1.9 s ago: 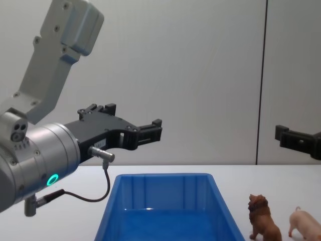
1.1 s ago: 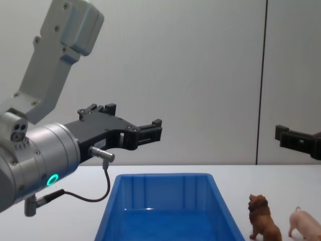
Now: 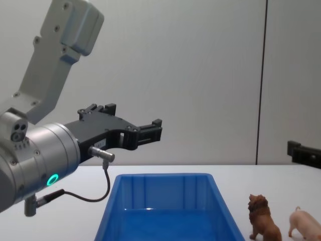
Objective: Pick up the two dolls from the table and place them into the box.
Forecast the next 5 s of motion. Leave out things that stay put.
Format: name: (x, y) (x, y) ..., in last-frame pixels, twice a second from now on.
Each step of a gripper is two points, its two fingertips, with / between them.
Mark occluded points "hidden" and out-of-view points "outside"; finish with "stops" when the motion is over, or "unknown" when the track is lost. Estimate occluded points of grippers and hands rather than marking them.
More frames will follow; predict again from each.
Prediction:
pink toy pig: (307, 226) (307, 226) (307, 226) (307, 226) (305, 225) (301, 214) (287, 176) (250, 154) (209, 189) (169, 225) (152, 239)
robot's right gripper: (288, 146)/outside (295, 174)/outside (295, 206)/outside (295, 225)/outside (298, 238)/outside (298, 229)/(314, 227) (284, 185)/(299, 182) (245, 155)/(259, 152) (191, 159)/(206, 154) (161, 176)/(193, 166) (180, 179)/(217, 168)

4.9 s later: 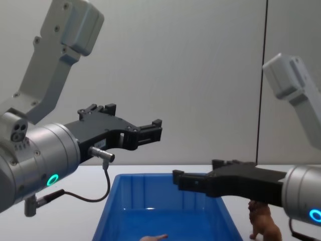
brown toy lion: (264, 221) (264, 221) (264, 221) (264, 221) (265, 221) (254, 189) (225, 150) (161, 206) (147, 223) stops
robot's right gripper: (175, 180)/(212, 168) (211, 179)/(252, 167) (246, 195)/(290, 185) (257, 226)/(296, 218) (263, 235)/(282, 231) (256, 198)/(268, 195) (223, 151)/(235, 148) (186, 161)/(211, 155) (188, 169)/(228, 160) (226, 165)/(269, 158) (241, 163)/(286, 156)

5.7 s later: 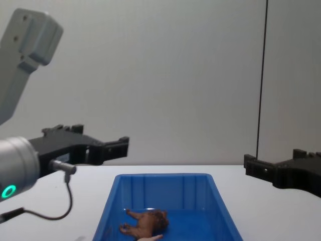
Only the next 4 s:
round blue toy: hidden hidden hidden hidden hidden hidden (59, 220) (90, 171) (123, 203)
robot's left gripper: (78, 138)/(121, 148) (49, 169)/(92, 179) (33, 202)/(77, 212) (31, 232)/outside outside outside (54, 218)/(64, 221) (83, 163)/(89, 165) (115, 132)/(129, 137)

